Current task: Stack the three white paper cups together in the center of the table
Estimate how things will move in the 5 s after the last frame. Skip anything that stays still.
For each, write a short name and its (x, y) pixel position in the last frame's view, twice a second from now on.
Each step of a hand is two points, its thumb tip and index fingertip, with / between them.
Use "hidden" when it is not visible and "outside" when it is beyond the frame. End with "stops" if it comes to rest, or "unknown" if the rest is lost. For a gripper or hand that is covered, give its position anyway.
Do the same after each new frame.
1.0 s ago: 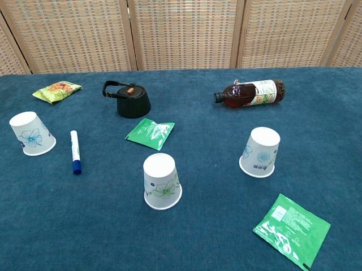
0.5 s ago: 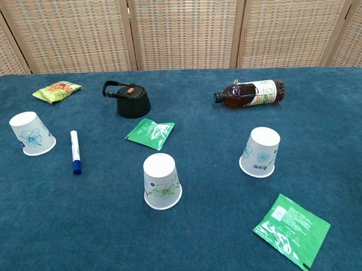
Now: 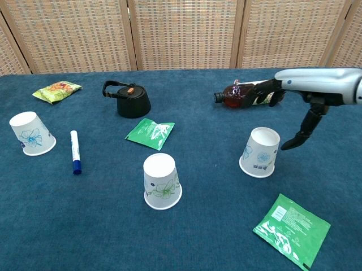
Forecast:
white floral paper cup: (260, 152) (260, 152) (244, 144) (206, 136) (172, 148) (163, 156) (161, 173) (161, 176) stops
left robot hand: outside outside outside outside outside outside outside outside (11, 128)/(40, 95) (12, 132)/(36, 105) (17, 131)/(31, 109)
right robot hand: (282, 148)/(244, 106) (273, 152)/(246, 125) (254, 141)/(236, 121) (217, 132)/(197, 111) (181, 144)/(160, 121) (186, 141)/(157, 108) (221, 126)/(171, 69) (326, 129)/(281, 61) outside outside outside

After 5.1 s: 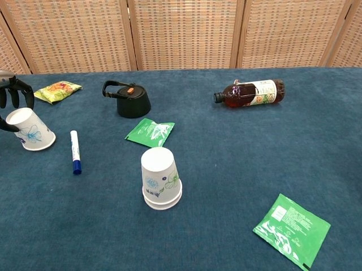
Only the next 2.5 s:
white floral paper cup: (31, 129) (61, 112) (120, 112) (148, 128) (154, 136) (158, 154)
left robot hand: (18, 130)/(31, 109) (43, 112)/(61, 87) (98, 109)/(124, 82) (129, 124)/(156, 97) (137, 134)/(163, 107) (130, 142)/(180, 94)

